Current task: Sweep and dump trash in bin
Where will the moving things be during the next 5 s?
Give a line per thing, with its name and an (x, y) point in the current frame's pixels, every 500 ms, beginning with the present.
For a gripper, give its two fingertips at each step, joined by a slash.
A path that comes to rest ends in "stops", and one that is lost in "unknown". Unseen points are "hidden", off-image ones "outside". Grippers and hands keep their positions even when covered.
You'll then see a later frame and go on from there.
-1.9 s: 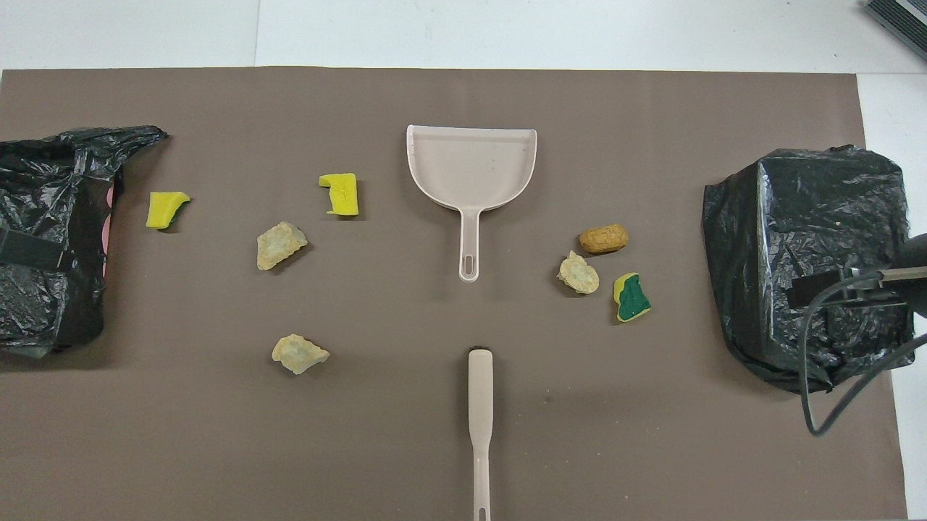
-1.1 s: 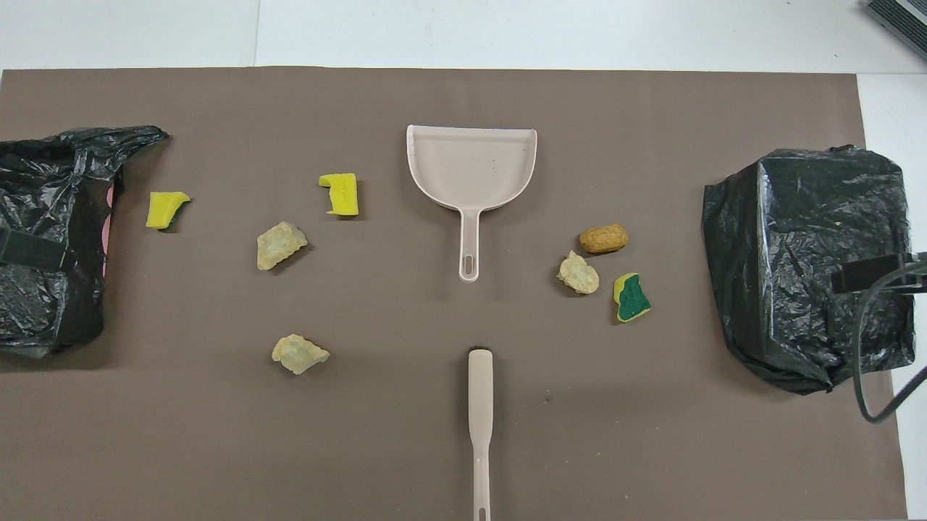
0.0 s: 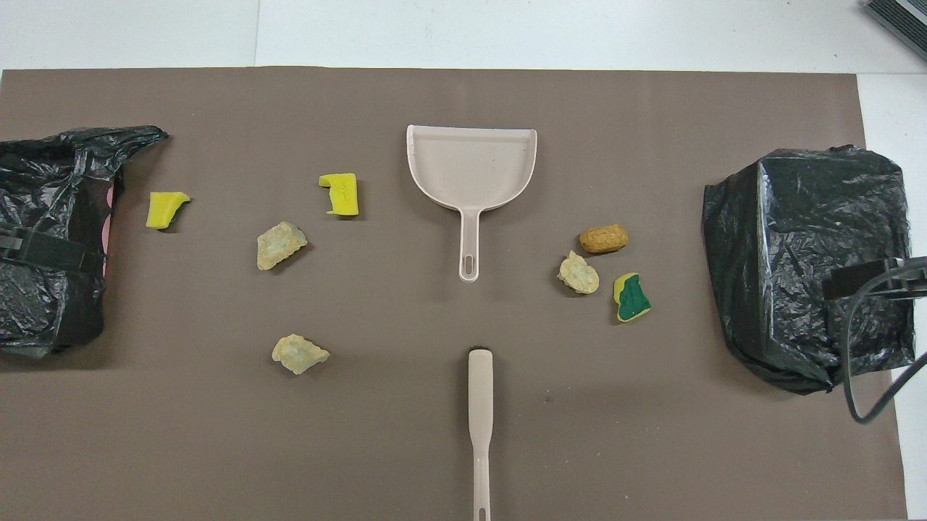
beige hand brush: (481, 434) (481, 434) (481, 434) (481, 434) (481, 434) (481, 434) (480, 434) (470, 432) (408, 407) (263, 321) (171, 256)
robot's left gripper: (78, 258)/outside (195, 278)/(115, 262) (336, 341)/(260, 329) (430, 392)/(361, 382) (497, 455)/(437, 444) (505, 474)/(451, 463) (500, 472)/(454, 462) (474, 463)/(459, 461) (392, 415)/(376, 417) (270, 336)/(253, 339) (171, 272)/(154, 273)
robot's right gripper: (911, 287)/(830, 289) (900, 290)/(820, 292) (832, 265)/(757, 269) (815, 252)/(743, 256) (750, 229)/(685, 235) (713, 234)/(651, 237) (706, 234)/(646, 237) (705, 234)/(645, 237) (659, 240)/(600, 239) (569, 235)/(513, 226) (505, 244)/(453, 238)

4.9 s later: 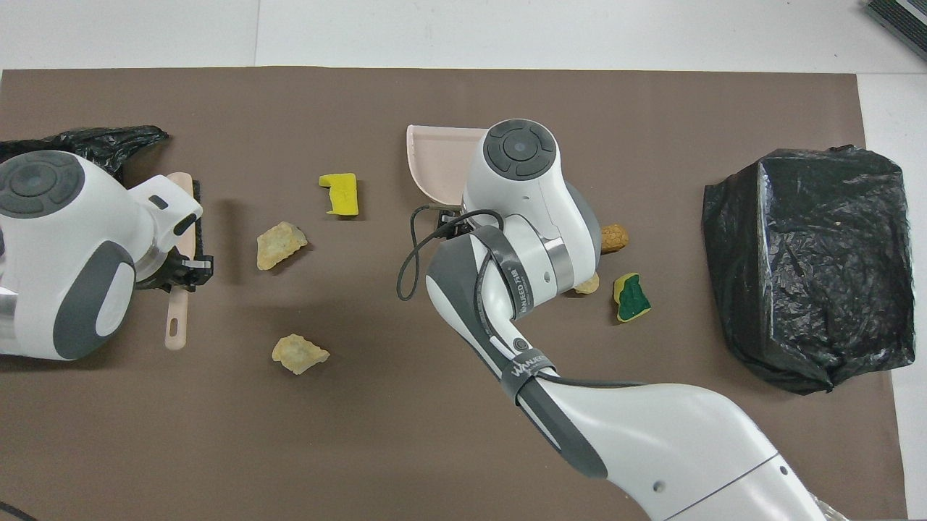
pale pink dustpan: (471, 188) (471, 188) (471, 189) (467, 184) (460, 187) (459, 236) (452, 260) (449, 269) stops
beige hand brush: (180, 260) (141, 239) (169, 249) (210, 259) (252, 267) (240, 272) (253, 280) (331, 298) (379, 315) (306, 252) (267, 205)
yellow sponge wedge: hidden (168, 209) (195, 214) (235, 220) (281, 227) (278, 226) (283, 224) (361, 237) (416, 256) (427, 258) (427, 258)
pale bread chunk: (281, 245) (281, 245) (281, 245) (290, 247) (310, 252) (310, 252) (310, 252) (368, 269) (433, 281) (443, 281) (443, 281)
robot's left gripper: (185, 279)/(167, 280) (120, 256)/(102, 256) (135, 270)/(118, 269) (218, 281)/(203, 279) (258, 286)/(242, 285) (247, 293)/(232, 294) (253, 297)/(238, 299) (337, 317)/(322, 317) (391, 336)/(376, 335) (306, 275)/(291, 272) (261, 228)/(247, 223)
robot's right gripper: (506, 243)/(454, 237) (500, 247)/(447, 245) (486, 247)/(464, 246) (479, 247)/(461, 248) (517, 238)/(501, 247) (537, 275)/(525, 289) (530, 285)/(521, 301) (527, 294)/(519, 310) stops

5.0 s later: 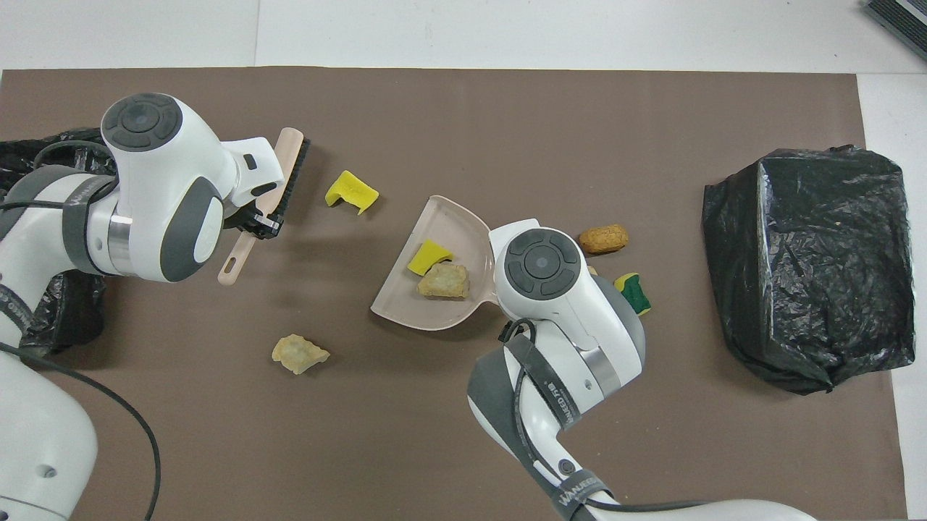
pale pink dustpan: (449, 272) (449, 272) (449, 272) (449, 272) (448, 275) (443, 303) (445, 313) (445, 313) (446, 309) (447, 305) (464, 283)
beige hand brush: (265, 204) (322, 232) (384, 281) (358, 304) (338, 324) (286, 408) (300, 414) (367, 384) (406, 367) (376, 369) (353, 392)
yellow sponge wedge: (427, 258) (427, 258) (441, 253) (445, 256) (443, 259) (430, 286) (430, 297) (430, 297) (443, 292) (445, 289) (463, 267)
L-shaped yellow sponge piece: (352, 191) (379, 200) (445, 222) (448, 227) (445, 231) (427, 258) (423, 269) (423, 269) (429, 268) (433, 265) (455, 241)
pale bread chunk: (443, 281) (443, 281) (443, 281) (443, 284) (443, 287) (441, 313) (443, 323) (444, 323) (449, 321) (450, 318) (468, 297)
bread chunk with orange crust: (300, 353) (300, 353) (300, 353) (300, 353) (300, 353) hidden hidden (388, 318) (413, 311) (414, 307) (426, 284)
robot's left gripper: (260, 228)/(246, 223) (318, 253)/(306, 247) (385, 307)/(371, 301) (354, 325)/(339, 323) (314, 367)/(297, 371) (299, 418)/(283, 427) (327, 419)/(313, 429) (393, 396)/(379, 402) (427, 386)/(412, 389) (388, 374)/(372, 376) (356, 420)/(338, 421)
robot's right gripper: (529, 298)/(521, 314) (529, 298)/(521, 314) (529, 298)/(521, 315) (529, 298)/(521, 315) (528, 299)/(521, 316) (526, 300)/(524, 318) (527, 304)/(526, 322) (528, 305)/(527, 323) (528, 307)/(526, 325) (528, 307)/(526, 325) (548, 290)/(544, 308)

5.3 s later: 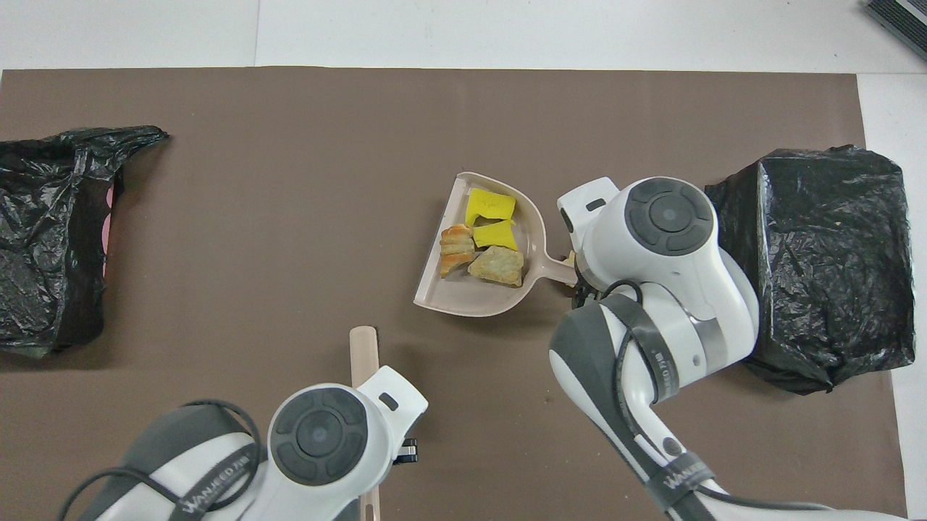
pale pink dustpan: (491, 252) (588, 193) (698, 191) (726, 192) (860, 236) (896, 251) (894, 260) (897, 264) (909, 265) (911, 284) (880, 285)
beige hand brush: (366, 424) (409, 470) (409, 480) (408, 480) (413, 479) stops
yellow sponge wedge: (495, 236) (594, 181) (694, 177) (720, 179) (853, 216) (887, 232) (875, 253) (861, 273) (860, 279) (865, 294) hidden
L-shaped yellow sponge piece: (490, 205) (592, 148) (691, 143) (716, 146) (842, 187) (871, 204) (862, 225) (848, 245) (828, 252) (822, 258) (814, 220)
pale bread chunk: (497, 266) (591, 215) (698, 211) (725, 214) (864, 249) (902, 263) (879, 284) (842, 305) (823, 301) (823, 301) hidden
bread chunk with orange crust: (456, 249) (549, 189) (648, 191) (675, 196) (811, 245) (847, 264) (822, 283) (792, 301) stops
robot's left gripper: (382, 458)/(364, 459) (421, 509)/(405, 511) (418, 514)/(403, 516) outside (440, 458)/(393, 462) (367, 326)/(301, 323) (242, 252)/(162, 244) (127, 237)/(34, 229) (110, 232)/(18, 224) (84, 232)/outside (73, 232)/outside
robot's right gripper: (590, 266)/(584, 284) (690, 228)/(680, 247) (828, 218)/(821, 238) outside outside outside outside outside outside outside outside

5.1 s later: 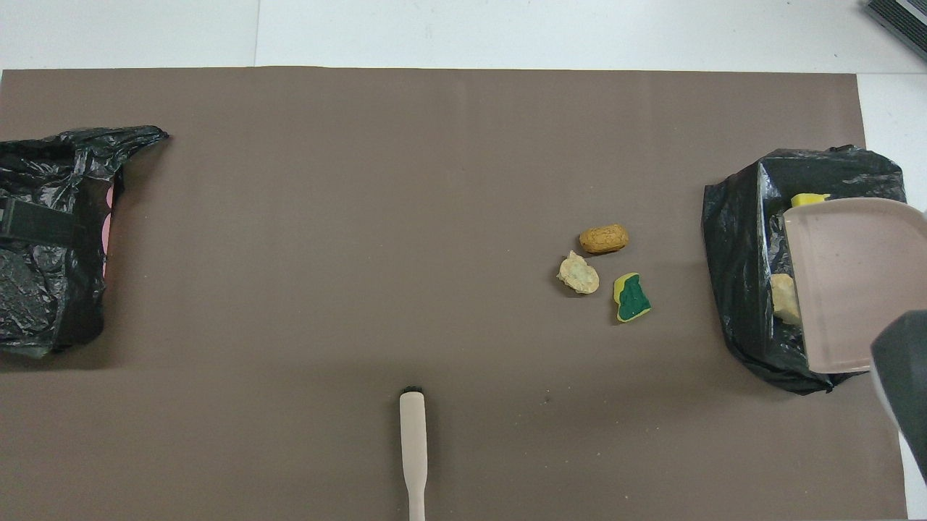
pale pink dustpan: (876, 285) (818, 256) (718, 232) (550, 218) (490, 223) (437, 220) (416, 214) (416, 223) stops
robot's left gripper: (69, 233)/outside (61, 238)/outside (52, 238)/outside (56, 261)/outside (56, 267)/outside (54, 268)/outside (36, 267)/outside (30, 266)/outside (36, 263)/outside (125, 235)/(38, 230) (296, 220)/(224, 223)
robot's right gripper: outside (922, 264)/(910, 289) (754, 283)/(734, 300) (573, 293)/(551, 300) (433, 300)/(413, 298) (423, 283)/(404, 281) (432, 276)/(413, 276) (434, 279)/(407, 280) (460, 278)/(401, 279) (506, 321)/(441, 322) (469, 445)/(405, 449)

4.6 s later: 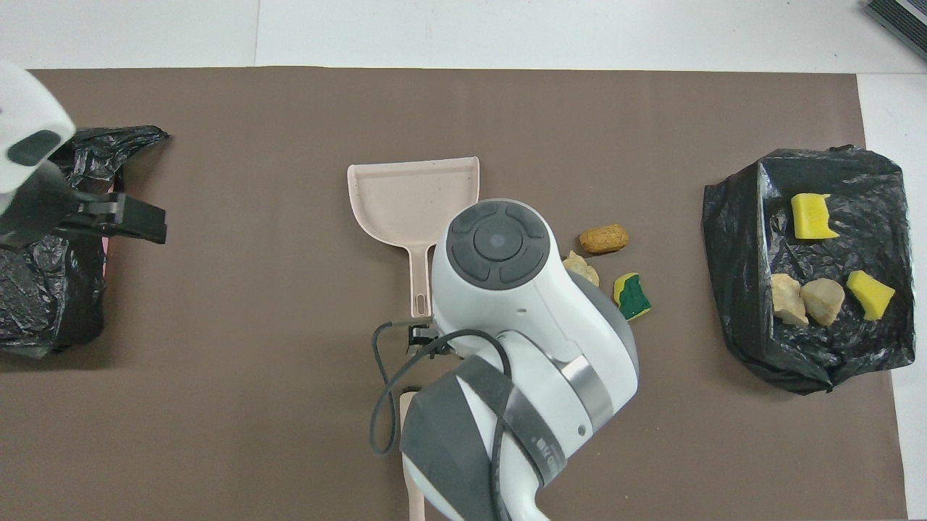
pale pink dustpan: (416, 223) (416, 223) (416, 223) (416, 223) (416, 223) (416, 222) (418, 217) (423, 203) (434, 229) (444, 255) (450, 279)
beige hand brush: (414, 473) (414, 473) (414, 473) (414, 473) (415, 474) (416, 475) (433, 465) (477, 431) (578, 346) (664, 273) (637, 291)
robot's left gripper: (163, 228)/(78, 224) (318, 223)/(249, 226) (419, 247)/(360, 249) (433, 259)/(378, 261) (439, 263)/(386, 264) (421, 266)/(403, 265) (409, 266)/(392, 263) (383, 250)/(369, 239) (366, 260)/(359, 243) (386, 281)/(380, 264) (390, 305)/(385, 287)
robot's right gripper: (501, 345)/(435, 348) (465, 461)/(402, 465) outside outside outside outside (434, 517)/(418, 517) (519, 460)/(502, 460) (616, 352)/(600, 353) (686, 309)/(670, 312) (654, 325)/(639, 328)

